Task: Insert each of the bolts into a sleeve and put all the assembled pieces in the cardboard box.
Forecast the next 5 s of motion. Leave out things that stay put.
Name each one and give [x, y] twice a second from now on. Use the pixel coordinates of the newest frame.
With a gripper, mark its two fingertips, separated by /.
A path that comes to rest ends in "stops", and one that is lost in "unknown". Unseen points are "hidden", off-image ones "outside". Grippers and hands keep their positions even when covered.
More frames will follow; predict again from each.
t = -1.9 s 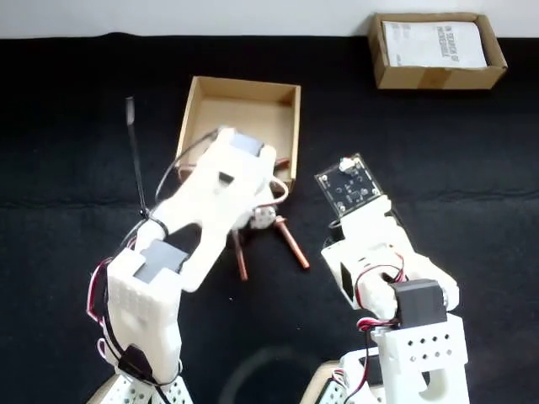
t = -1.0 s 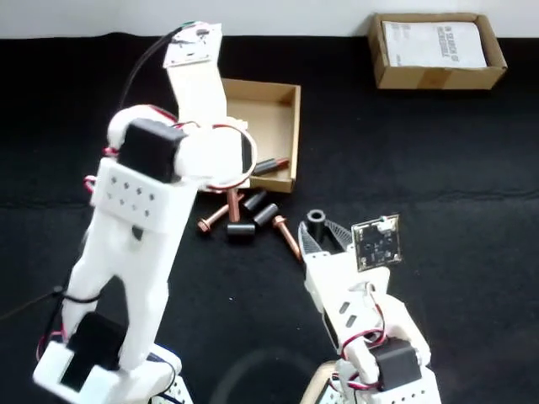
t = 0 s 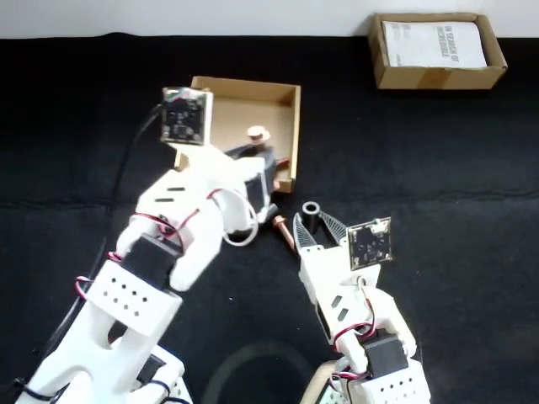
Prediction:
copper bolt: [266, 157] [303, 178] [317, 178] [313, 184] [311, 204] [310, 215] [310, 215] [302, 208] [286, 174] hidden hidden
black sleeve: [311, 217] [311, 214] hidden [311, 215] [310, 215] [310, 215] [310, 215] [302, 209] [285, 173] hidden hidden
left gripper: [253, 146]/[269, 148] [292, 163]/[309, 168] [309, 162]/[326, 167] [306, 168]/[322, 174] [302, 189]/[320, 199] [296, 205]/[326, 222] [248, 235]/[282, 267] [162, 227]/[174, 235] [120, 233]/[127, 236] [93, 226]/[100, 227] [93, 223]/[101, 225]
right gripper: [297, 213]/[320, 211] [297, 210]/[320, 207] [297, 210]/[321, 208] [297, 210]/[320, 208] [297, 210]/[320, 208] [297, 210]/[320, 208] [297, 209]/[320, 207] [287, 202]/[311, 197] [271, 174]/[293, 164] [237, 167]/[253, 157] [233, 157]/[248, 146]

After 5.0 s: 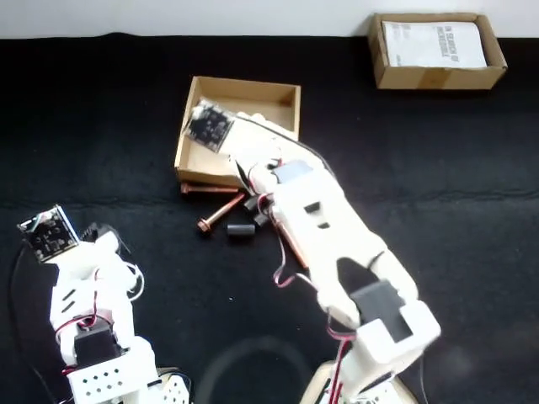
left gripper: [93, 223]/[101, 225] [97, 226]/[104, 228] [100, 229]/[107, 231] [101, 231]/[108, 232] [102, 233]/[109, 234] [102, 233]/[109, 234] [102, 233]/[109, 234] [100, 236]/[108, 238] [107, 230]/[115, 232] [176, 197]/[185, 198] [239, 215]/[252, 215]
right gripper: [233, 157]/[248, 146] [238, 164]/[247, 151] [241, 176]/[246, 160] [239, 206]/[244, 187] [237, 237]/[242, 213] [237, 237]/[242, 218] [242, 214]/[247, 200] [280, 199]/[289, 186] [321, 206]/[335, 193] [385, 248]/[402, 241] [431, 254]/[450, 251]

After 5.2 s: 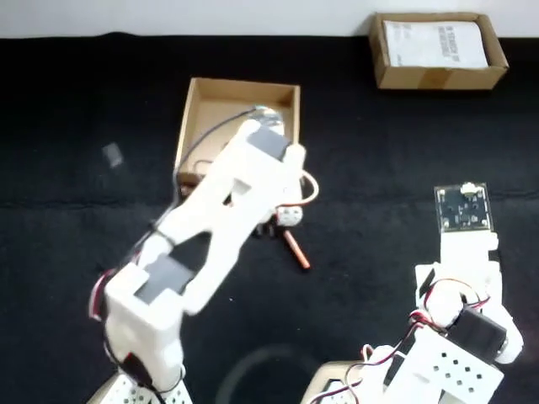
copper bolt: [291, 242] [297, 240] [301, 238] [300, 239] [293, 241] [295, 212] [301, 166] [280, 157] [295, 171] [336, 199] [328, 185]
left gripper: [258, 233]/[273, 234] [265, 236]/[282, 236] [272, 236]/[291, 235] [274, 227]/[301, 229] [279, 231]/[297, 234] [289, 197]/[301, 198] [293, 151]/[306, 154] [267, 146]/[283, 154] [283, 158]/[301, 169] [328, 179]/[346, 193] [317, 162]/[336, 173]
right gripper: [444, 256]/[462, 254] [441, 254]/[459, 253] [437, 253]/[456, 251] [434, 251]/[452, 249] [433, 251]/[451, 249] [407, 241]/[425, 238] [357, 227]/[376, 222] [315, 228]/[338, 223] [299, 229]/[323, 225] stops

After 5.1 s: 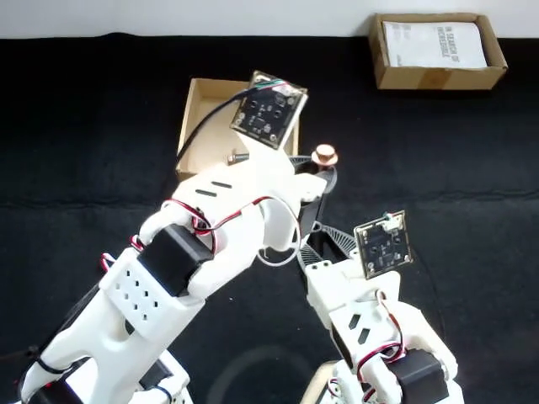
copper bolt: [326, 182] [322, 184] [324, 183] [325, 181] [317, 194] [317, 167] [322, 183] [327, 199] [328, 226] [329, 224] [310, 155]
black sleeve: [315, 237] [328, 232] [328, 232] [328, 232] [328, 232] [328, 232] [328, 232] [328, 232] [328, 226] [329, 223] [309, 151]
left gripper: [314, 159]/[334, 169] [312, 165]/[331, 173] [313, 163]/[333, 171] [315, 161]/[335, 168] [307, 177]/[325, 183] [304, 149]/[324, 155] [311, 164]/[331, 172] [318, 179]/[339, 189] [318, 211]/[336, 222] [279, 231]/[313, 266] [158, 208]/[165, 213]
right gripper: [300, 230]/[323, 226] [314, 225]/[338, 221] [314, 225]/[338, 221] [314, 225]/[338, 221] [314, 225]/[338, 221] [314, 225]/[338, 221] [314, 225]/[337, 221] [314, 225]/[337, 221] [314, 224]/[337, 221] [313, 213]/[340, 210] [292, 148]/[319, 142]

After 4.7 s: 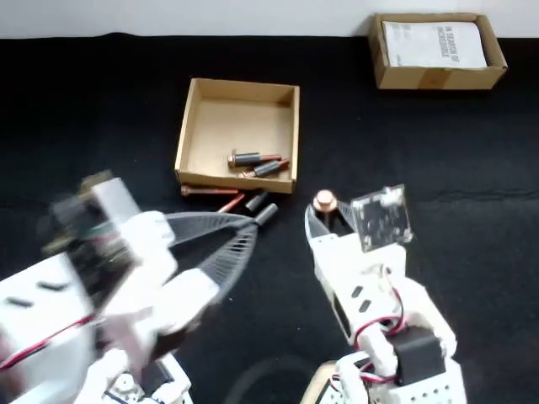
copper bolt: [326, 215] [300, 115] [275, 128] [250, 141] [245, 144] [254, 140] [263, 137] [249, 148] [243, 152] stops
black sleeve: [326, 215] [297, 109] hidden hidden hidden hidden hidden [259, 146] hidden hidden hidden
left gripper: [251, 219]/[257, 226] [97, 201]/[104, 205] [75, 229]/[82, 230] [54, 256]/[61, 255] [49, 269]/[56, 268] [54, 273]/[62, 272] [59, 277]/[67, 276] [30, 275]/[39, 273] [15, 273]/[24, 270] [12, 272]/[21, 270] [22, 273]/[30, 270]
right gripper: [309, 205]/[336, 201] [281, 110]/[307, 102] [269, 130]/[286, 118] [257, 150]/[265, 133] [255, 165]/[261, 148] [261, 179]/[267, 163] [266, 192]/[274, 178] [266, 216]/[269, 197] [264, 224]/[264, 203] [264, 222]/[259, 204] [262, 211]/[257, 197]

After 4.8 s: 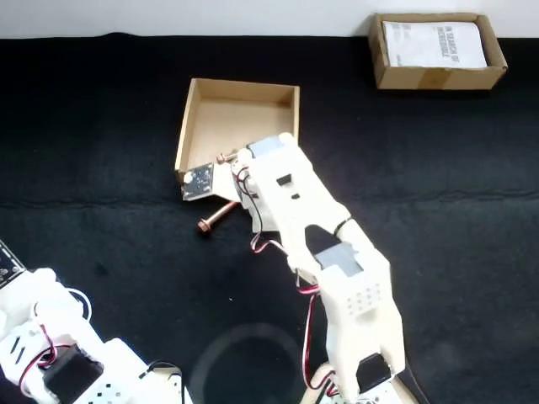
copper bolt: hidden hidden [253, 161] [253, 161] [253, 161] [253, 161] [253, 157] [252, 149] [252, 144] [252, 149] [252, 149]
black sleeve: hidden hidden [248, 162] [248, 162] [248, 162] [248, 162] [247, 158] [246, 150] [245, 144] [245, 149] [245, 149]
copper bolt: [243, 152] [243, 153] [243, 154] [243, 153] [243, 153] [243, 152] [243, 148] [245, 140] [245, 133] [245, 139] [245, 139]
black sleeve: hidden hidden hidden hidden [259, 146] [259, 146] [260, 144] [262, 137] [263, 132] [263, 137] [263, 137]
black sleeve: hidden hidden hidden hidden [313, 189] [313, 189] [315, 202] [317, 215] [318, 216] [321, 214] [326, 215]
copper bolt: [221, 213] [219, 212] [217, 210] [217, 210] [217, 210] [217, 210] [213, 196] [200, 182] [184, 183] stops
copper bolt: hidden hidden [209, 191] [209, 191] [209, 191] [209, 191] [207, 181] [202, 170] [195, 167] stops
copper bolt with black sleeve: hidden hidden [264, 169] [264, 169] [264, 169] [264, 169] [262, 166] [260, 160] stops
shallow open cardboard box: [238, 136] [238, 136] [238, 136] [238, 136] [238, 136] [238, 136] [243, 131] [247, 125] stops
left gripper: [13, 274]/[22, 271] [34, 272]/[42, 270] [60, 266]/[69, 263] [108, 240]/[118, 237] [156, 214]/[168, 212] [184, 224]/[198, 221] [181, 214]/[196, 211] [165, 188]/[179, 186] [149, 182]/[164, 184] [145, 181]/[164, 182] [153, 182]/[174, 180]
right gripper: [264, 221]/[258, 207] [259, 197]/[256, 183] [260, 179]/[260, 165] [281, 185]/[285, 171] [302, 192]/[309, 178] [311, 194]/[319, 180] [312, 207]/[320, 193] [314, 221]/[322, 207] [315, 222]/[323, 207] [318, 219]/[326, 205] [323, 221]/[331, 206]

